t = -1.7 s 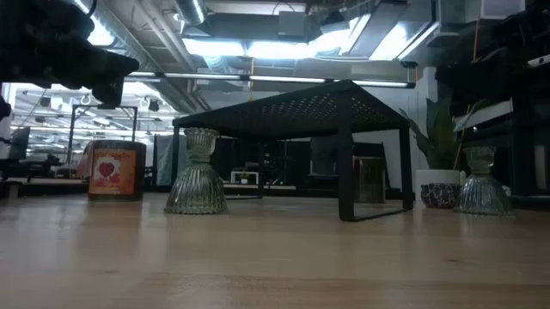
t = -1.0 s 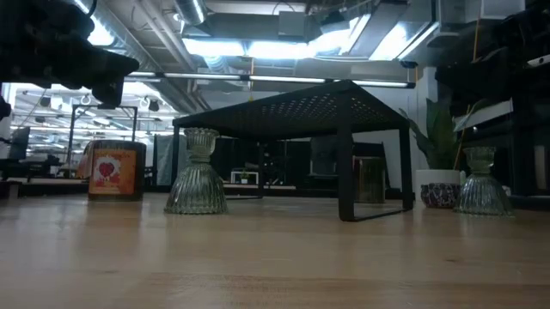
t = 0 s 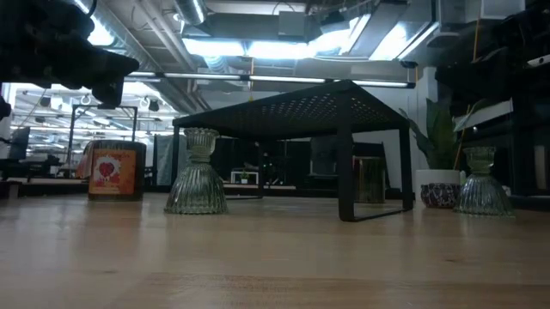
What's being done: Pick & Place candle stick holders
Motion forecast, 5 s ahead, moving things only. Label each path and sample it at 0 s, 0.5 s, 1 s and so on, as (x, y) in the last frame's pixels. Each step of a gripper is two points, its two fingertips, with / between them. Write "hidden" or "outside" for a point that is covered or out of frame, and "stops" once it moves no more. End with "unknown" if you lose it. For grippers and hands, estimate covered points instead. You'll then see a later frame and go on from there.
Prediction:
robot's right gripper: (438, 69)/(438, 69) (438, 69)/(438, 69) (441, 61)/(440, 61) (437, 30)/(436, 31) outside outside outside outside outside outside outside

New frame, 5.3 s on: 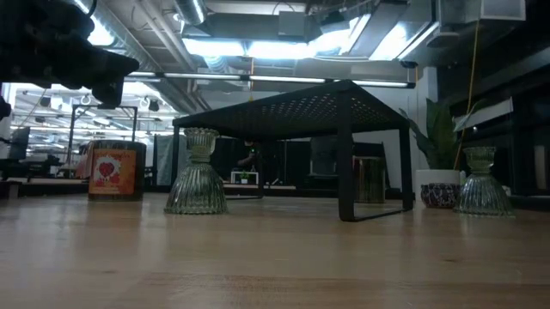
robot's right gripper: outside outside (357, 6)/(358, 6) (366, 31)/(368, 32) (364, 67)/(370, 71) (356, 95)/(368, 99) (366, 108)/(372, 110) (374, 109)/(375, 111) (366, 108)/(384, 113) (357, 117)/(384, 122) (351, 121)/(382, 126)

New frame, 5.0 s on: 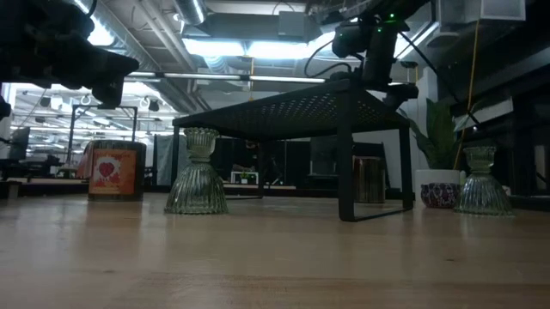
robot's right gripper: (351, 121)/(382, 126) (348, 132)/(382, 136) (348, 142)/(382, 145) (348, 142)/(381, 145) (346, 142)/(381, 144) (347, 146)/(382, 148) (347, 152)/(383, 153) (345, 152)/(380, 154) (349, 161)/(385, 163) (349, 162)/(385, 163) (353, 167)/(389, 168)

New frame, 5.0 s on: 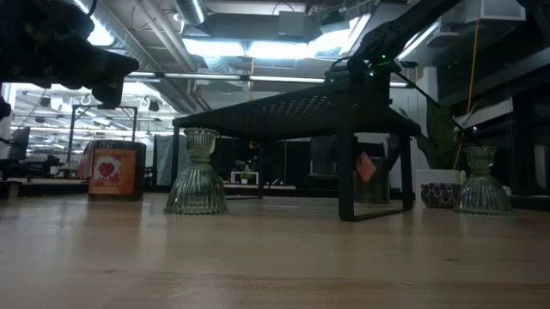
glass jar candle with orange tag: (371, 179) (371, 179) (370, 176) (366, 156) (356, 125) (345, 103) (337, 88) (328, 82) (305, 74) (290, 84) (278, 91)
robot's right gripper: (353, 167)/(389, 168) (353, 167)/(386, 168) (354, 167)/(386, 168) (351, 140)/(381, 141) (344, 108)/(372, 113) (334, 84)/(357, 96) (328, 70)/(349, 85) (318, 63)/(336, 80) (304, 49)/(317, 70) (286, 65)/(300, 85) (274, 70)/(288, 89)

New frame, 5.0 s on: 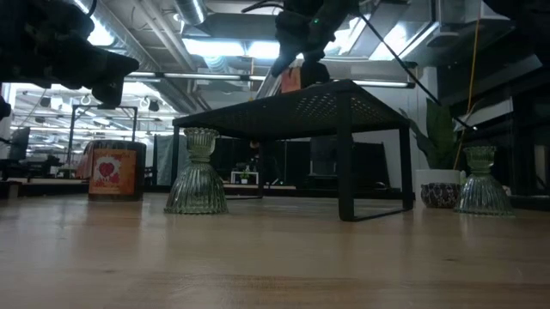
glass jar candle with orange tag: (278, 91) (283, 92) (290, 88) (300, 82) (308, 80) (315, 82) stops
robot's right gripper: (274, 70)/(288, 89) (278, 75)/(293, 92) (285, 77)/(298, 94) (297, 76)/(305, 93) (313, 49)/(309, 66) (319, 63)/(312, 78) (321, 73)/(315, 86) (317, 72)/(313, 86) (314, 58)/(312, 74) (329, 37)/(331, 55) (356, 52)/(357, 66)

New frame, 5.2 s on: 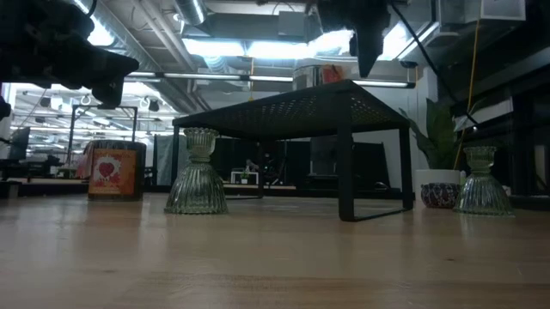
glass jar candle with orange tag: (316, 84) (316, 84) (316, 84) (310, 85) (304, 86) (298, 88) (286, 90) (279, 92) (278, 92) (272, 94) (267, 97)
robot's right gripper: (364, 63)/(365, 74) (358, 71)/(358, 74) (354, 72)/(354, 73) (353, 72)/(353, 72) (339, 79)/(339, 79) (315, 81)/(315, 81) (305, 81)/(305, 81) (304, 66)/(304, 66) (288, 80)/(288, 80) (281, 84)/(281, 84) (278, 84)/(278, 84)

